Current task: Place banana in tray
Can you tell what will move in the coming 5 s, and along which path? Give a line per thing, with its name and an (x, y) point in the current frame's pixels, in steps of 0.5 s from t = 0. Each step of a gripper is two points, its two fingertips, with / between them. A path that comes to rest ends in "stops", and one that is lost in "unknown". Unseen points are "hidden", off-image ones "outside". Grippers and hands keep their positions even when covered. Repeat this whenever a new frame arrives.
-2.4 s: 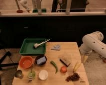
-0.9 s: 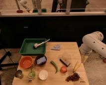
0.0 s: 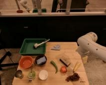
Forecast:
robot's right gripper: (83, 63)/(76, 52) (86, 63)/(74, 55) (85, 62)/(74, 54) (85, 64)/(74, 56) (85, 66)/(74, 58) (85, 67)/(74, 59) (84, 68)/(74, 60) (83, 68)/(73, 61) (82, 68)/(72, 61) (79, 67)/(74, 63) (78, 64)/(78, 63)

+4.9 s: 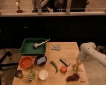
yellow banana: (77, 65) (75, 63) (73, 61) (71, 60) (69, 59) (63, 57) (55, 54) (49, 52) (45, 51) (44, 50) (42, 48)
robot's right gripper: (78, 64)/(77, 63) (79, 62)/(78, 61) (73, 59)/(73, 59) (73, 59)/(72, 58) (72, 58)/(72, 58) (64, 56)/(64, 55) (57, 52)/(56, 52) (50, 50)/(49, 50) (46, 49)/(45, 49) (46, 49)/(45, 49) (42, 46)/(41, 46)

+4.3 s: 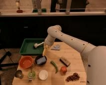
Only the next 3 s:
yellow banana: (45, 50) (43, 49) (41, 47) (40, 47) (39, 47) (38, 47) (38, 47)
robot's right gripper: (46, 49)/(45, 49) (44, 47)/(43, 47) (42, 46)/(41, 45) (41, 45)/(41, 45) (40, 45)/(40, 45) (39, 45)/(38, 45) (39, 45)/(38, 45)

